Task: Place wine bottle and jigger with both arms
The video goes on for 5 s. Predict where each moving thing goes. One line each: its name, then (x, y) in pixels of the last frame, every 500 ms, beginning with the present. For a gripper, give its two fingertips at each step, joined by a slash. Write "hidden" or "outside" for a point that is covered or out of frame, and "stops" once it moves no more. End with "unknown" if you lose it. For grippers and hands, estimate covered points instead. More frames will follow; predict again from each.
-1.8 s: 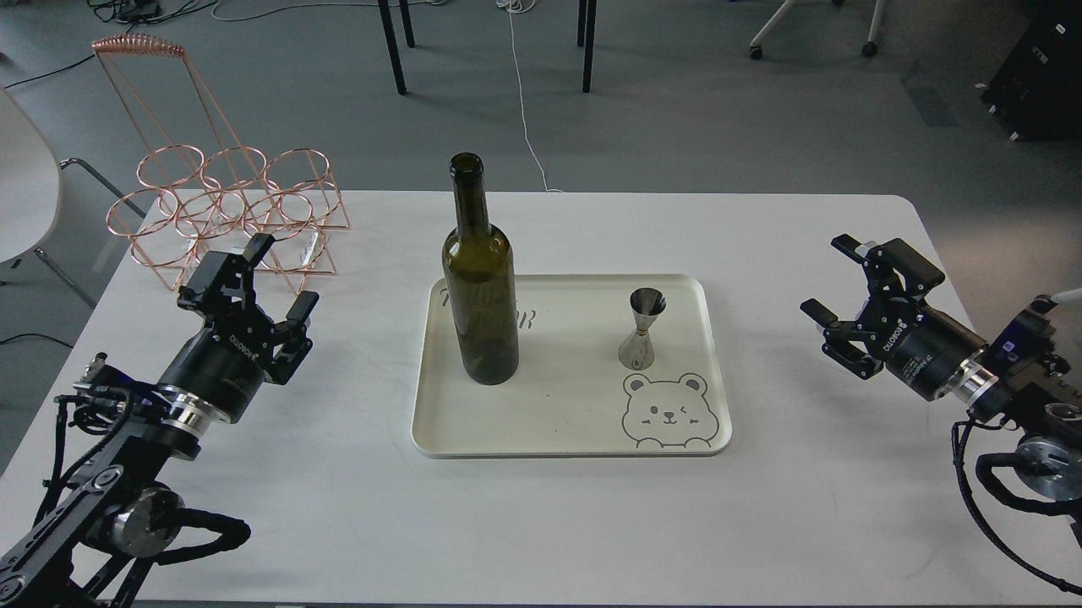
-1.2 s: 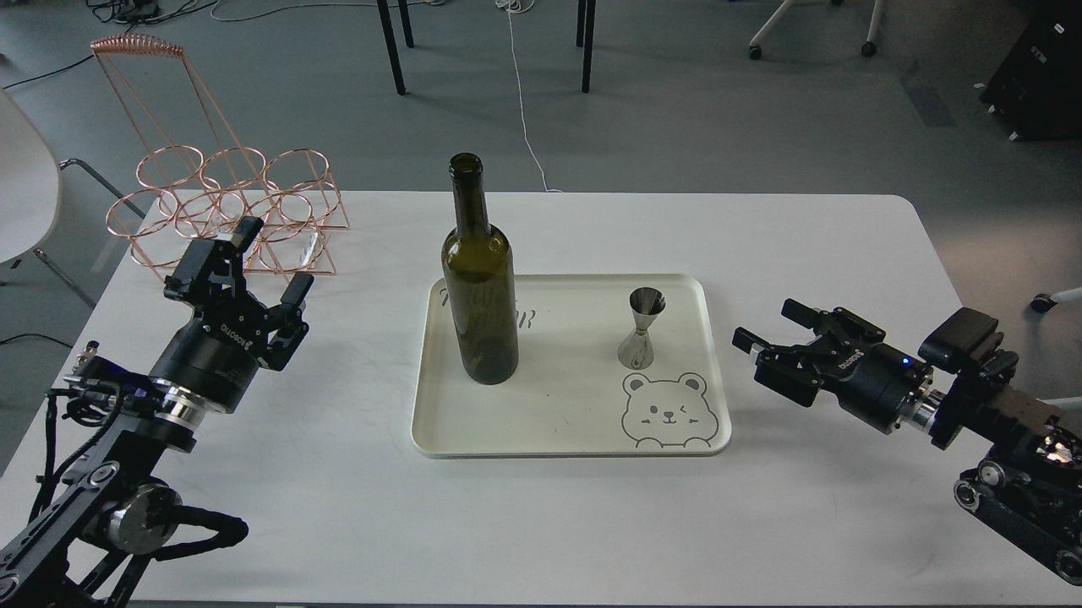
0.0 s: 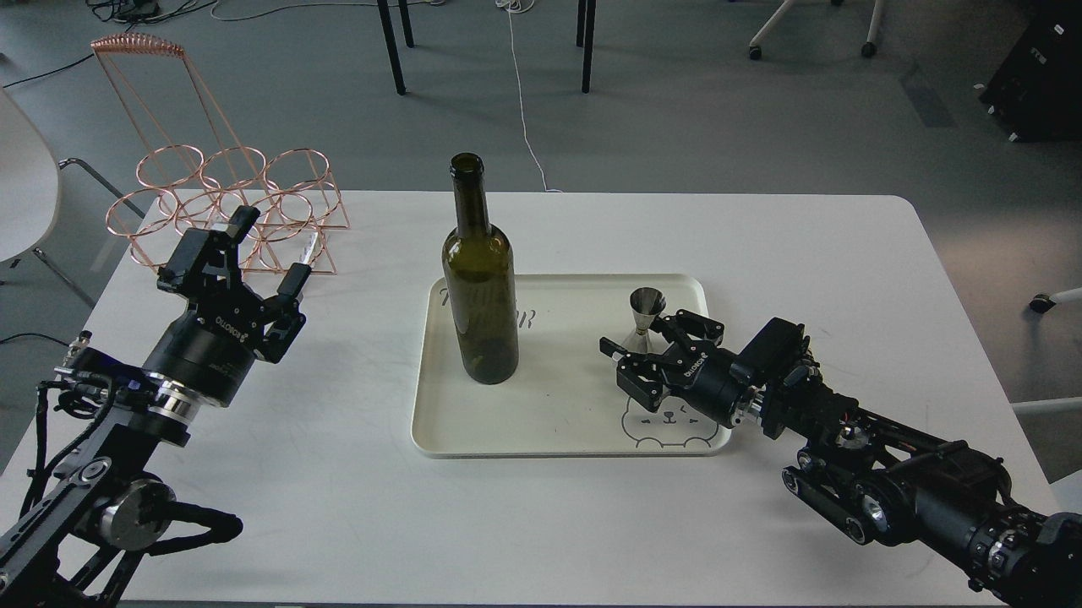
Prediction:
steel jigger: (641, 328) (697, 303) (777, 268) (845, 280) (870, 310) (878, 326) stops
robot's left gripper: (258, 212)/(312, 265) (258, 210)/(312, 263) (259, 207)/(314, 261) (260, 207)/(314, 261) (258, 207)/(312, 260) (257, 206)/(311, 260) (257, 205)/(311, 259) (259, 204)/(314, 258) (246, 196)/(302, 249) (319, 228)/(318, 254) (406, 256)/(360, 210)
robot's right gripper: (603, 339)/(624, 320) (610, 325)/(620, 317) (698, 245)/(710, 238) (838, 279)/(851, 276) (855, 310)/(869, 307) (852, 314)/(876, 309) (861, 328)/(910, 319) (878, 366)/(923, 365) (863, 150)/(847, 212) (787, 206)/(758, 269) (791, 207)/(761, 270)

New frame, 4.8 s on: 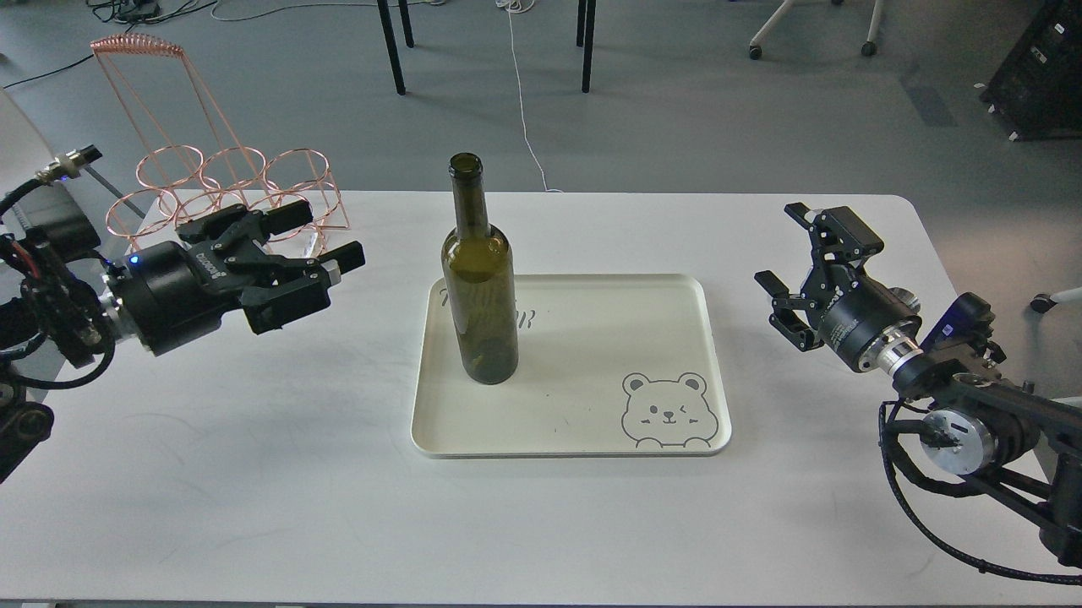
dark green wine bottle: (480, 280) (480, 280) (480, 280) (480, 280) (480, 280) (472, 269) (400, 182) (308, 103) (253, 100) (225, 109) (233, 121)
robot's left gripper: (366, 259)/(321, 225) (427, 235)/(381, 184) (471, 242)/(428, 193) (499, 235)/(458, 191) (517, 216)/(485, 184) (507, 196)/(501, 190) (470, 91)/(464, 85) outside outside outside (218, 8)/(209, 5)

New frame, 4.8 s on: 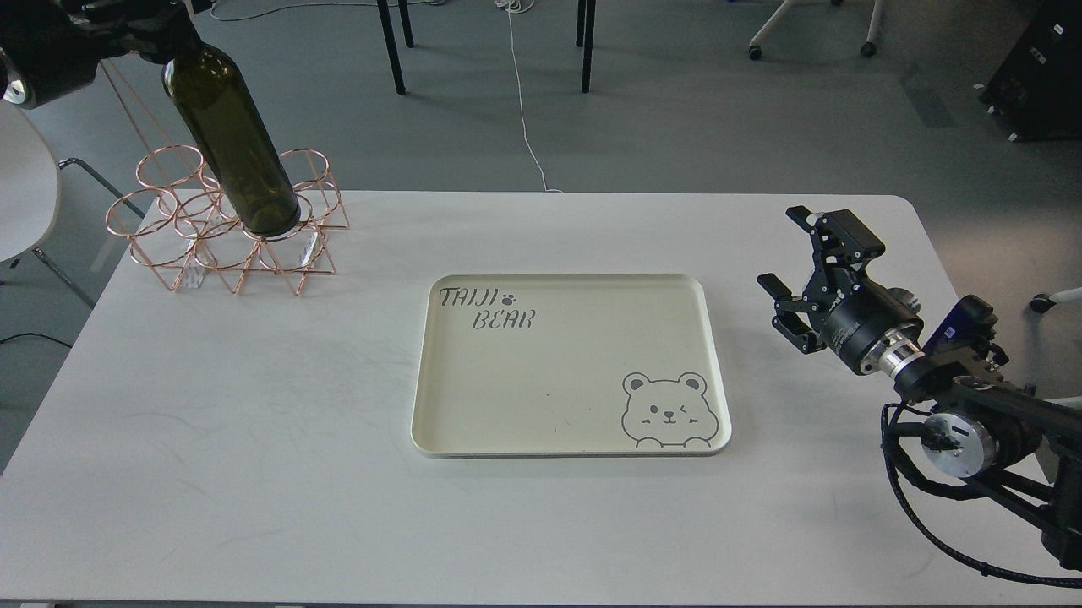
dark green wine bottle: (225, 115) (240, 128) (254, 145) (264, 163) (269, 174) stops
robot's left gripper: outside (230, 17)/(219, 14) (250, 40)/(238, 37) (268, 67)/(250, 63) (277, 86)/(248, 81) (286, 92)/(231, 82) (267, 83)/(262, 82) (288, 94)/(234, 84) (267, 84)/(264, 84) (277, 93)/(249, 88) (285, 99)/(235, 89)

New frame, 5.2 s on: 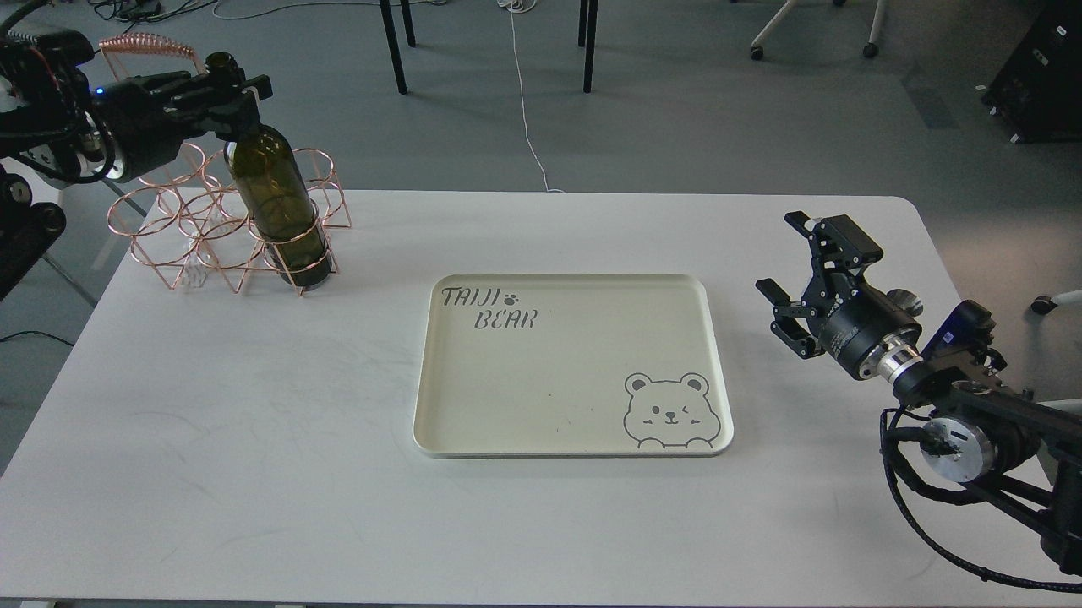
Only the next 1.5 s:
robot's left gripper: (268, 91)/(262, 89) (269, 85)/(249, 79) (280, 97)/(219, 82) (213, 125)/(156, 123)

